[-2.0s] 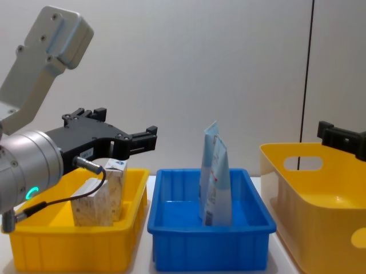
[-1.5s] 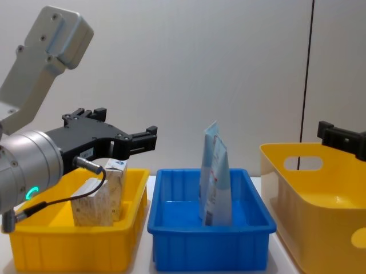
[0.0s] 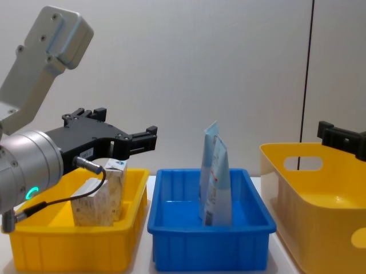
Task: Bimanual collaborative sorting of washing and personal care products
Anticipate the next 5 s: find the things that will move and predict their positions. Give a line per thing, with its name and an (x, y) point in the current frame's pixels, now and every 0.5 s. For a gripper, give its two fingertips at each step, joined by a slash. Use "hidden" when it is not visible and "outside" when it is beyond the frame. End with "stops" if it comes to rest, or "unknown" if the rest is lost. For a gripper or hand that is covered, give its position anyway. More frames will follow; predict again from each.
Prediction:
left gripper: (153, 134)/(102, 115) (153, 134)/(102, 115) (153, 134)/(102, 115) (148, 128)/(96, 112) (140, 128)/(86, 116) (139, 138)/(84, 128) (141, 150)/(86, 139) (136, 163)/(82, 153) (130, 174)/(76, 164) (122, 177)/(68, 167) (118, 181)/(65, 174)

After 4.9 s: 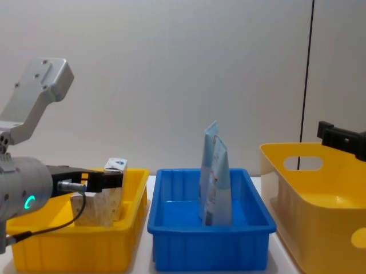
white floral tissue pack: (93, 211) (93, 211) (93, 211) (93, 211) (93, 211) (91, 211) (89, 210) (89, 201) (90, 178) (90, 156) (117, 137)
left gripper: (118, 179)/(65, 172) (117, 188)/(64, 181) (116, 197)/(64, 189) (116, 205)/(63, 197) (112, 204)/(67, 198) (106, 203)/(72, 199) (100, 203)/(76, 199) (99, 193)/(76, 189) (99, 168)/(75, 165) (98, 144)/(74, 140) (123, 123)/(100, 118)

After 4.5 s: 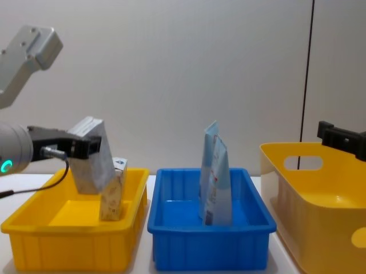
white floral tissue pack: (90, 156) (117, 137) (144, 117) (171, 98) (197, 123) (216, 148) (218, 155) (220, 158) (223, 168) (226, 185) (227, 191)
left gripper: (98, 144)/(74, 140) (123, 123)/(100, 118) (149, 103)/(126, 96) (174, 83)/(152, 73) (199, 105)/(178, 91) (217, 127)/(197, 109) (220, 134)/(200, 115) (221, 137)/(201, 118) (224, 148)/(204, 126) (228, 165)/(210, 140) (230, 171)/(213, 145)

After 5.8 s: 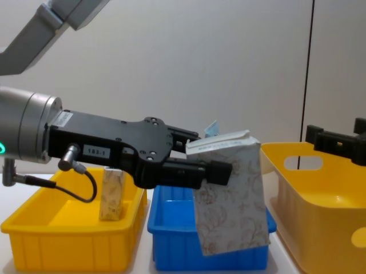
right gripper: (308, 134)/(356, 126) (298, 140)/(338, 125) (295, 162)/(320, 135) (294, 187)/(304, 148) (282, 199)/(289, 157) (265, 208)/(273, 165) (245, 216)/(256, 173) (229, 223)/(243, 180) (221, 224)/(234, 186) (221, 219)/(234, 188) (225, 216)/(238, 188)

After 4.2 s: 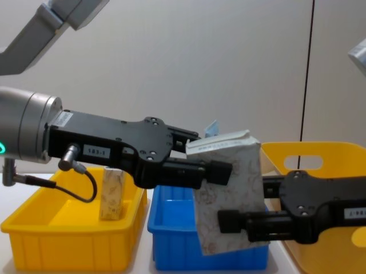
white floral tissue pack: (228, 193) (232, 191) (236, 189) (244, 184) (270, 166) (296, 145) (320, 128) (342, 123) (365, 118) (358, 150) (352, 182)
left gripper: (230, 174)/(214, 148) (231, 179)/(213, 145) (231, 183)/(213, 143) (230, 184)/(210, 139) (222, 171)/(199, 135) (214, 164)/(187, 134) (207, 166)/(176, 138) (205, 169)/(174, 140) (204, 171)/(171, 142) stops
right gripper: (218, 221)/(232, 188) (223, 218)/(235, 188) (227, 215)/(239, 188) (235, 208)/(247, 185) (260, 188)/(271, 169) (284, 164)/(296, 150) (308, 144)/(322, 133) (330, 137)/(344, 129) (353, 130)/(365, 124) (350, 137)/(365, 131) (347, 144)/(365, 137)

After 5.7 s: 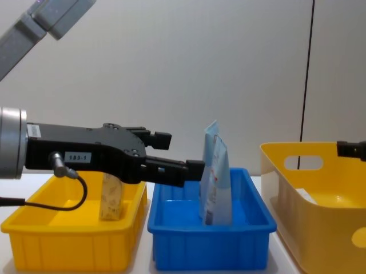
right gripper: (338, 149)/(365, 143) (329, 150)/(365, 143) (301, 155)/(346, 146) (272, 156)/(317, 144) (248, 160)/(292, 146) (228, 165)/(272, 149) (212, 172)/(256, 155) (204, 178)/(245, 160) (200, 179)/(241, 162) (202, 177)/(233, 164) (207, 175)/(224, 167)

